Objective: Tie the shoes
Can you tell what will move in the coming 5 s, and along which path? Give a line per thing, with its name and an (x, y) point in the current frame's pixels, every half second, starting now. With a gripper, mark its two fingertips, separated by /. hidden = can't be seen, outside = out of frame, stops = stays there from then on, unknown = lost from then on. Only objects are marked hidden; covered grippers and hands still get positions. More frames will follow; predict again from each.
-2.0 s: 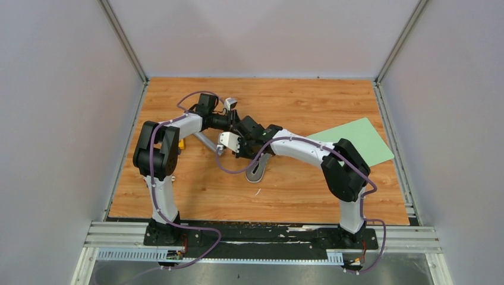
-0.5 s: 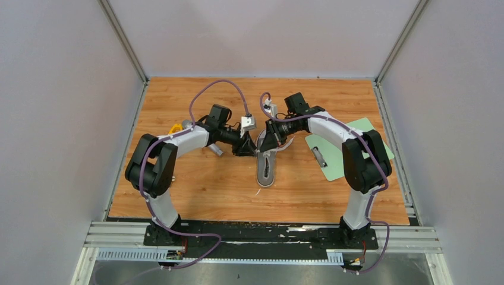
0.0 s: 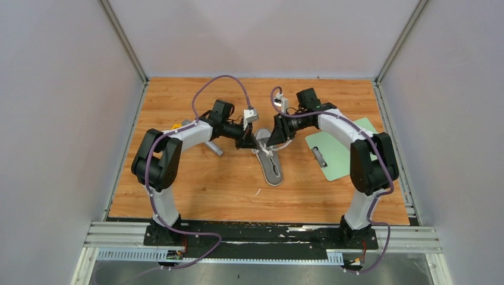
robot's left gripper: (260, 148)/(260, 148) (265, 141)/(265, 141) (267, 137)/(267, 137) (266, 138)/(266, 138) (264, 142)/(266, 145) (263, 145)/(268, 148) (256, 144)/(262, 148) (257, 140)/(265, 146) (258, 140)/(266, 145) (259, 140)/(265, 144) (261, 144)/(265, 147)
robot's right gripper: (268, 144)/(270, 142) (271, 135)/(273, 131) (266, 137)/(267, 133) (265, 137)/(265, 137) (264, 137)/(265, 137) (265, 135)/(265, 135) (262, 129)/(262, 129) stops

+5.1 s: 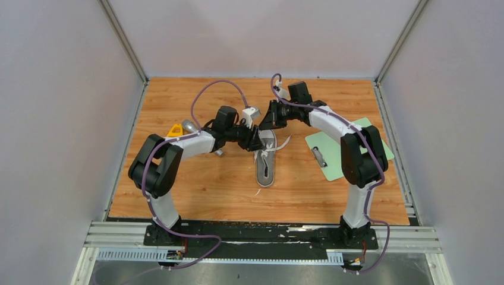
robot's left gripper: (260, 144)/(265, 147) (263, 149)/(264, 151) (262, 150)/(262, 150) (263, 148)/(263, 148) (249, 142)/(253, 146) (257, 135)/(261, 140) (259, 139)/(259, 145) (258, 141)/(259, 147) (266, 138)/(265, 145) (258, 156)/(257, 163) (265, 142)/(269, 148)

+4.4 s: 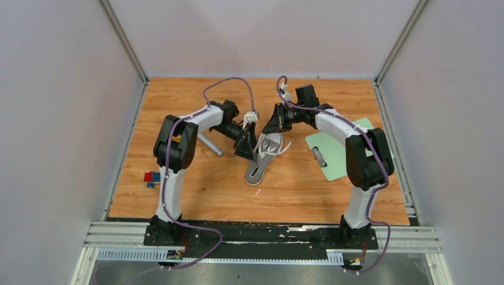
robot's left gripper: (261, 153)/(258, 161) (264, 141)/(268, 147) (266, 146)/(268, 150) (260, 147)/(262, 150) (263, 147)/(263, 148) (265, 150)/(265, 151) (262, 149)/(263, 150) (259, 146)/(262, 149) (262, 150)/(263, 151) stops

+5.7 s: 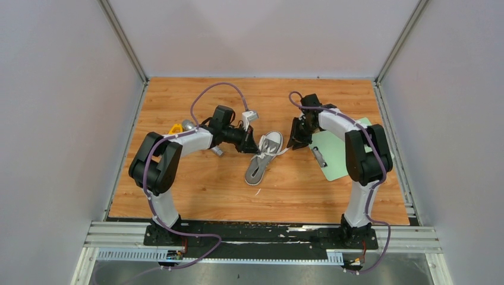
robot's left gripper: (261, 153)/(261, 153) (260, 153)/(260, 153) (260, 154)/(260, 154) (262, 155)/(262, 155) (261, 154)/(261, 154) (260, 152)/(260, 152) (260, 152)/(260, 152) (257, 159)/(257, 159) (260, 159)/(260, 159) (258, 163)/(258, 163) (258, 163)/(258, 163)
robot's right gripper: (288, 147)/(292, 148) (290, 144)/(293, 145) (291, 139)/(291, 139) (271, 115)/(271, 115) (258, 127)/(258, 127) (258, 137)/(259, 137) (262, 147)/(262, 147) (269, 121)/(271, 120) (249, 132)/(252, 128) (246, 147)/(248, 138) (242, 142)/(242, 142)

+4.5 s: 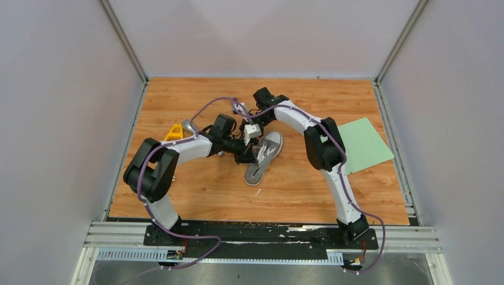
robot's right gripper: (245, 148)/(247, 139) (242, 142)/(242, 141) (255, 132)/(255, 131) (258, 135)/(261, 133) (245, 143)/(251, 140) (251, 150)/(253, 148) (256, 140)/(256, 140) (249, 140)/(257, 135) (248, 141)/(256, 136) (252, 137)/(252, 137) (255, 145)/(255, 145)

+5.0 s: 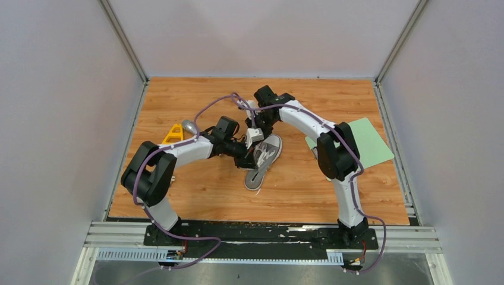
robot's right gripper: (255, 145)/(255, 144) (262, 148)/(262, 148) (259, 135)/(259, 135) (254, 142)/(254, 142) (253, 152)/(253, 152) (258, 174)/(258, 173) (265, 184)/(265, 183) (269, 171)/(270, 166) (260, 162)/(262, 156) stops

